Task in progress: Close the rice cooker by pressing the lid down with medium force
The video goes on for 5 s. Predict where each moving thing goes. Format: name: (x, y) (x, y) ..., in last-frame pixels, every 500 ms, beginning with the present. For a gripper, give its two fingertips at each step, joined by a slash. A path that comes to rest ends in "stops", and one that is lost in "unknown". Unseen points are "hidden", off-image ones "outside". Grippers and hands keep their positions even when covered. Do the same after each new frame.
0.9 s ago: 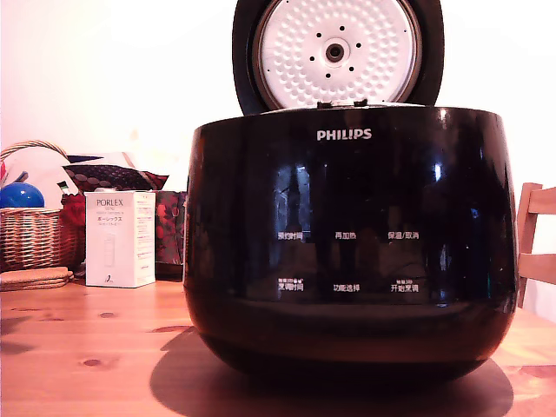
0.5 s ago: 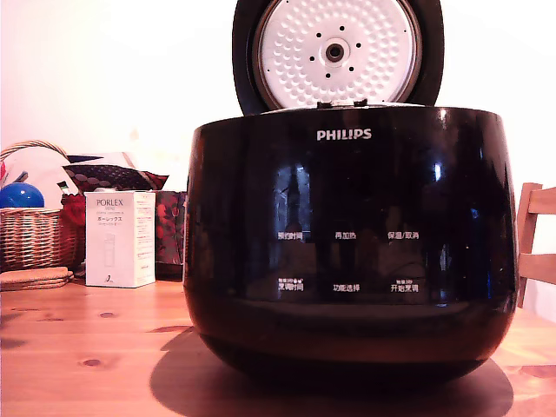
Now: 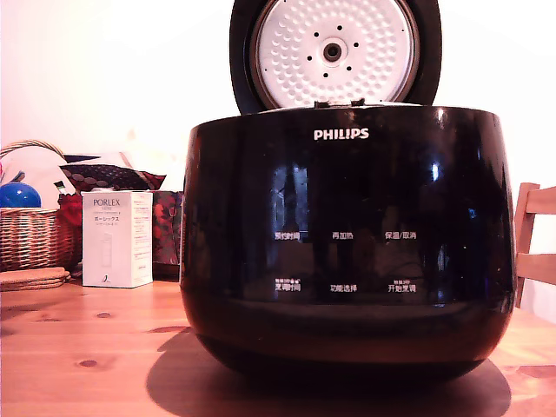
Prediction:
black rice cooker lid: (335, 45) (333, 44) (333, 44) (335, 41) (340, 42) (348, 68) (348, 48) (351, 49) (355, 56) (360, 73) (361, 79)
black robot gripper: outside (195, 27)/(196, 22) (259, 38)/(260, 33) (296, 28)/(297, 22) (303, 23)/(305, 18) (311, 55)/(314, 50) outside (276, 12)/(279, 7) (294, 31)/(296, 26) (316, 62)/(319, 58) (321, 70)/(324, 66)

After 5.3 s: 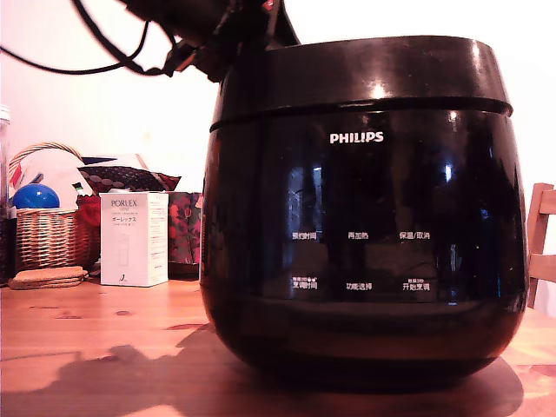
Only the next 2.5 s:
black robot gripper: (322, 71)/(325, 67) (324, 73)/(326, 69) (326, 75)/(329, 71) (343, 70)/(345, 66) (262, 44)/(265, 40) (157, 13)/(159, 9)

